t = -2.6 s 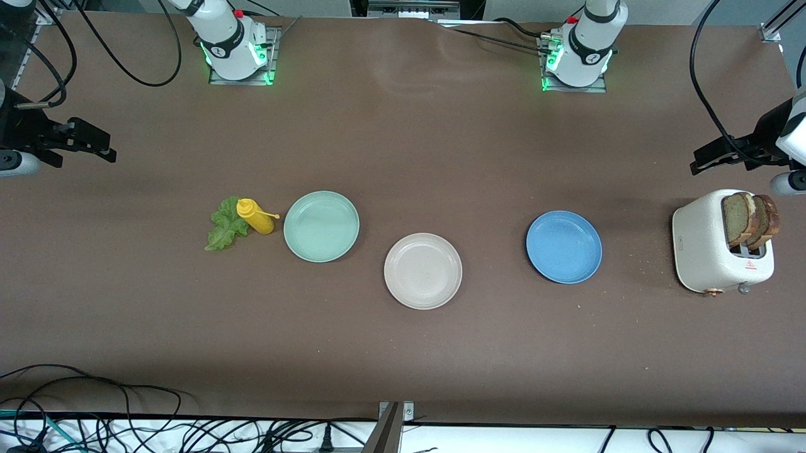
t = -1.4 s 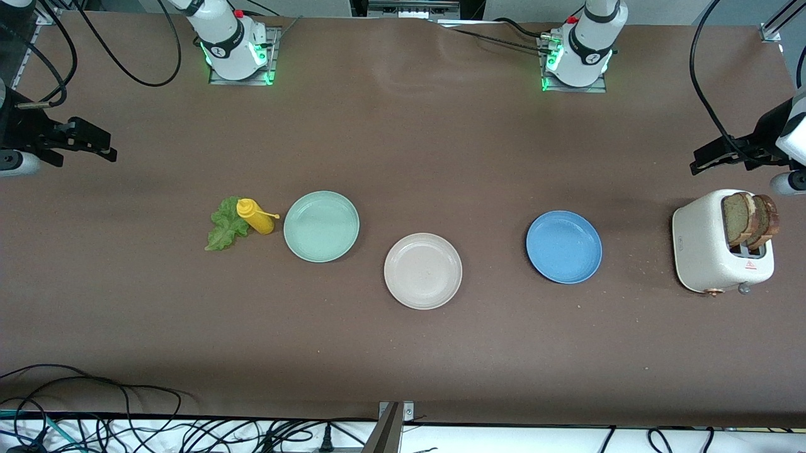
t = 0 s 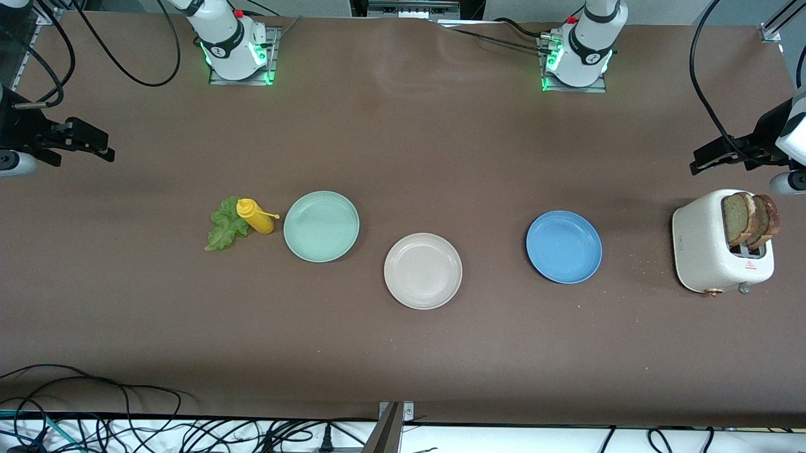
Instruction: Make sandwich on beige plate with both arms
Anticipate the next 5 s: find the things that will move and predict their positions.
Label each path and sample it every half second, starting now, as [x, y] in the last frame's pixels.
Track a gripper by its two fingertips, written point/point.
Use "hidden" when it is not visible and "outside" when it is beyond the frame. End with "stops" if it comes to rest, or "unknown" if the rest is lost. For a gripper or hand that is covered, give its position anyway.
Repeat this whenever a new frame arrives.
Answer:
robot's left gripper: [693, 169]/[743, 165] [693, 169]/[743, 165] [692, 169]/[742, 165] [692, 170]/[741, 165] [686, 198]/[729, 190] [701, 210]/[746, 204] [726, 206]/[771, 209] [719, 209]/[761, 212] [723, 210]/[747, 212] [745, 210]/[752, 210] [774, 204]/[779, 204]

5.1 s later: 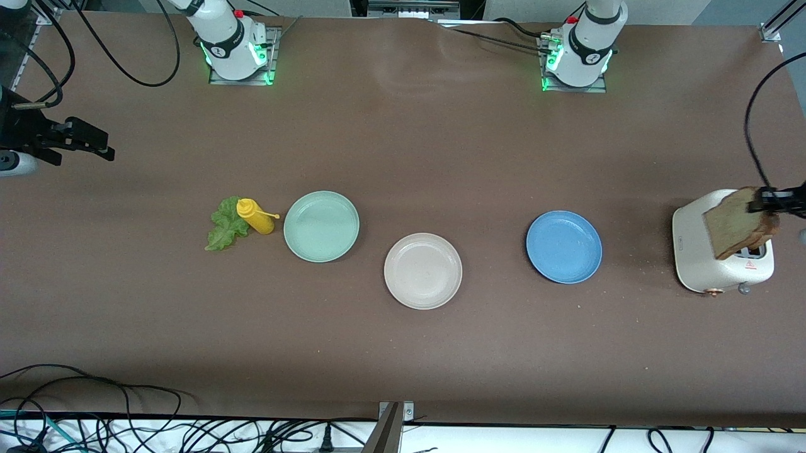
bread slice: [734, 223] [583, 235] [495, 247] [429, 264] [420, 265] [415, 266] [421, 269] [427, 272] stops
robot's left gripper: [748, 207]/[753, 208] [603, 223]/[605, 223] [505, 236]/[508, 237] [438, 252]/[440, 253] [424, 256]/[427, 257] [422, 255]/[425, 255] [431, 262]/[442, 264] [475, 266]/[503, 271] [550, 254]/[586, 254] [630, 243]/[672, 238] [688, 242]/[731, 230]
robot's right gripper: [61, 160]/[110, 156] [62, 160]/[111, 156] [64, 161]/[113, 156] [63, 160]/[112, 156] [64, 159]/[112, 155] [64, 158]/[113, 153] [74, 155]/[121, 150] [111, 177]/[154, 174] [165, 206]/[199, 212] [194, 215]/[223, 225] [209, 219]/[229, 226]

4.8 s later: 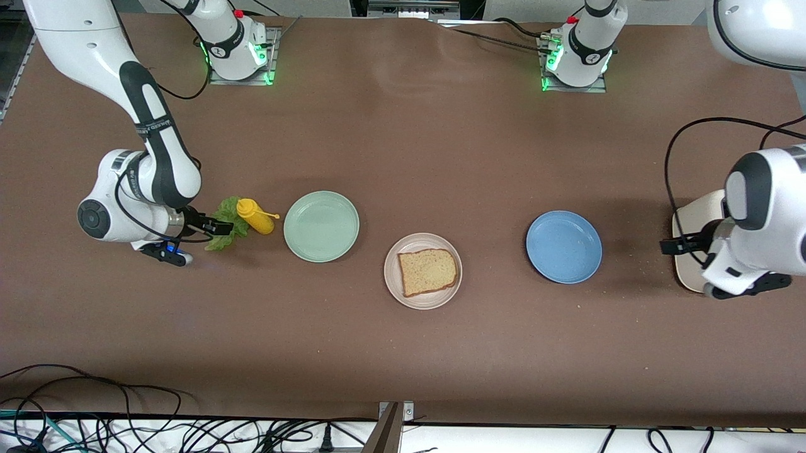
green lettuce leaf: [227, 224] [221, 224] [215, 224] [187, 219] [183, 195] [257, 195] [333, 220] [399, 247] [420, 264] [417, 260] [418, 256]
robot's left gripper: [666, 242]/[709, 233] [707, 245]/[751, 232] [734, 234]/[783, 232] [794, 210]/outside outside outside outside outside stops
robot's right gripper: [202, 218]/[228, 227] [217, 222]/[226, 225] [213, 226]/[215, 227] [185, 220]/[186, 220] [180, 195]/[182, 195] [257, 194]/[259, 195] [342, 220]/[343, 220] [396, 250]/[398, 251] [419, 266]/[421, 267] [414, 257]/[432, 269] [402, 248]/[429, 260]

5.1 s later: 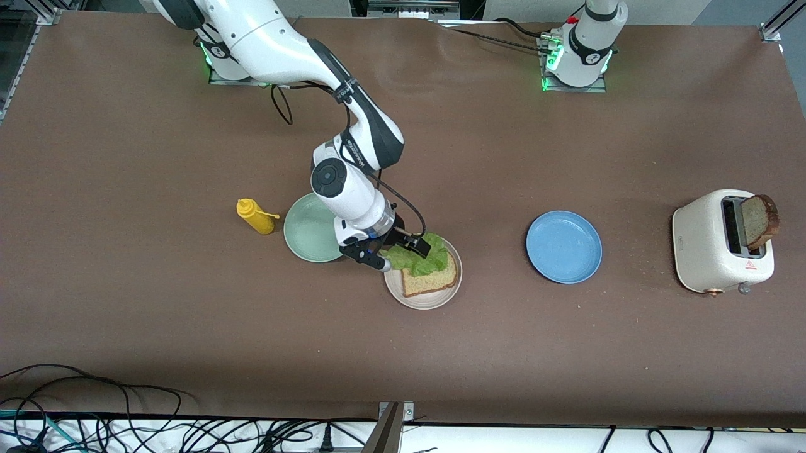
yellow mustard bottle: [256, 216] [256, 216] [256, 216] [256, 216] [256, 216] [256, 216] [256, 216] [255, 218] [254, 222] [252, 228] [268, 229]
robot's right gripper: [395, 244]/[424, 256] [351, 221]/[386, 230] [242, 208]/[282, 203] [184, 205]/[215, 188] [184, 218]/[195, 188] [217, 229]/[215, 194] [247, 231]/[240, 198] [263, 231]/[256, 200] [264, 226]/[261, 213] [257, 231]/[255, 223] [274, 230]/[275, 227]

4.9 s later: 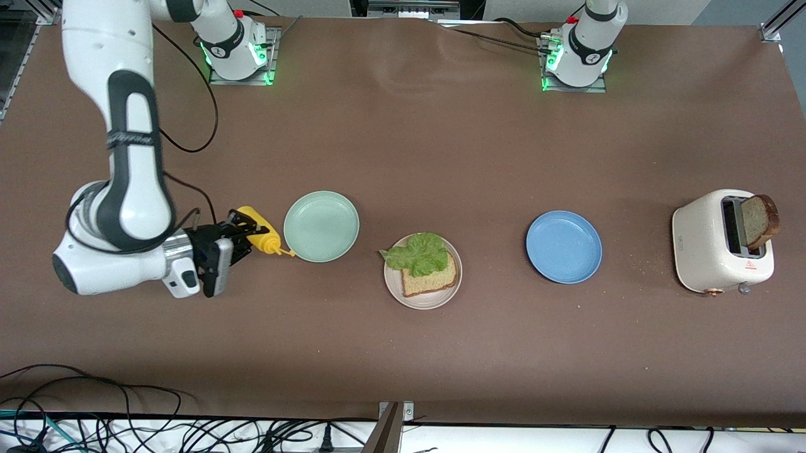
bread slice: [758, 220] [758, 220] [758, 220] [758, 220] [758, 220] [758, 220] [758, 220] [759, 221] [757, 222] [738, 222] [681, 226]
yellow mustard bottle: [259, 232] [289, 222] [316, 217] [337, 218] [344, 219] [344, 220] [330, 222] [309, 221] [278, 216] [266, 217] [257, 219]
robot's left gripper: outside outside outside outside [798, 207]/outside [783, 217]/outside [765, 223]/[805, 217] [753, 217]/[775, 213] [767, 212]/[772, 211] [786, 209]/[790, 208] [701, 206]/[703, 207]
robot's right gripper: [266, 232]/[267, 229] [295, 229]/[297, 226] [323, 224]/[325, 221] [342, 228]/[344, 226] [350, 227]/[351, 225] [347, 230]/[347, 227] [331, 238]/[333, 235] [311, 226]/[313, 223] [283, 215]/[283, 211] [275, 216]/[274, 212] [266, 217]/[265, 214]

